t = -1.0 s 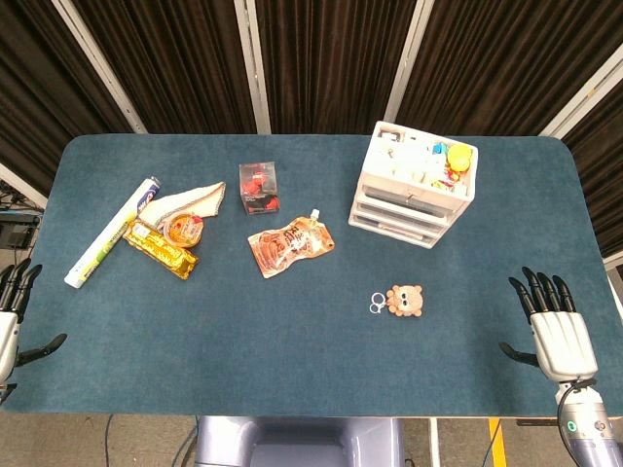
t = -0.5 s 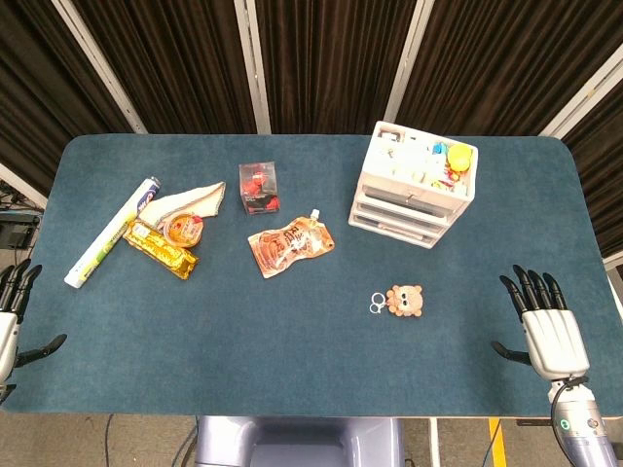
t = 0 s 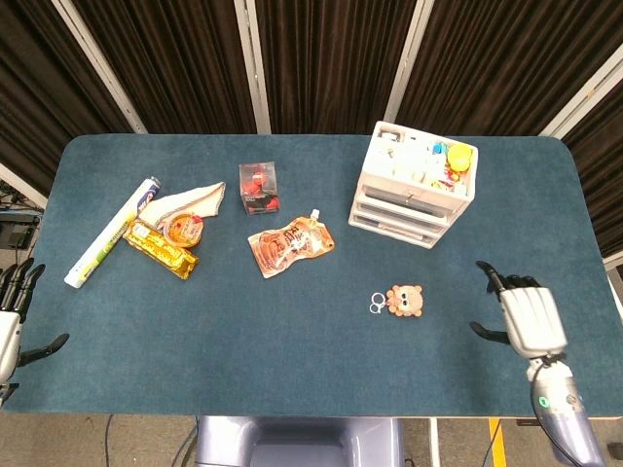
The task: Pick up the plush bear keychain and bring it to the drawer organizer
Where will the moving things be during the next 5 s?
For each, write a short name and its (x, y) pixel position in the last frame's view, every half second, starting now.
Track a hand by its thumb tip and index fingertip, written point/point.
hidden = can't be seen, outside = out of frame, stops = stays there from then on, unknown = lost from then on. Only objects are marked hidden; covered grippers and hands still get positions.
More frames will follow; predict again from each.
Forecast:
right robot hand: (471, 324)/(477, 263) (404, 317)/(405, 276) (382, 321)/(385, 291) (371, 322)/(375, 297) (370, 320)/(374, 295) (371, 312)/(375, 296) (373, 309)/(378, 297) (374, 309)/(377, 300) (374, 308)/(377, 302) (374, 303)/(376, 298) (371, 291)/(374, 286)

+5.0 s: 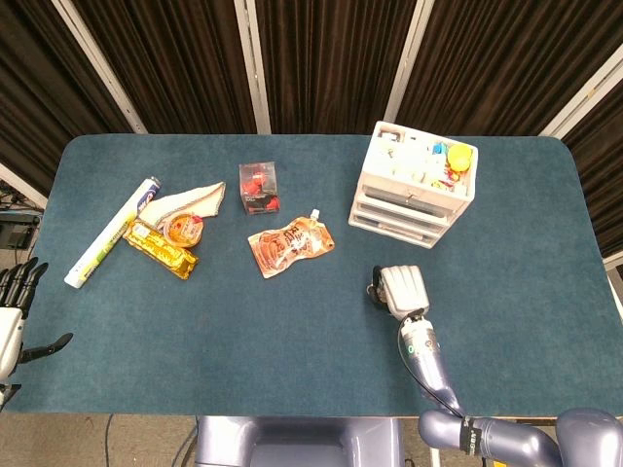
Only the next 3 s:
plush bear keychain: (394, 293) (380, 255) (391, 238) (396, 224) (396, 230) (398, 228) (394, 225)
right robot hand: (371, 291)/(374, 286) (381, 250)/(385, 247) (395, 222)/(399, 219) (401, 208)/(405, 205) (399, 214)/(403, 211) (394, 220)/(401, 203) (388, 229)/(400, 189)

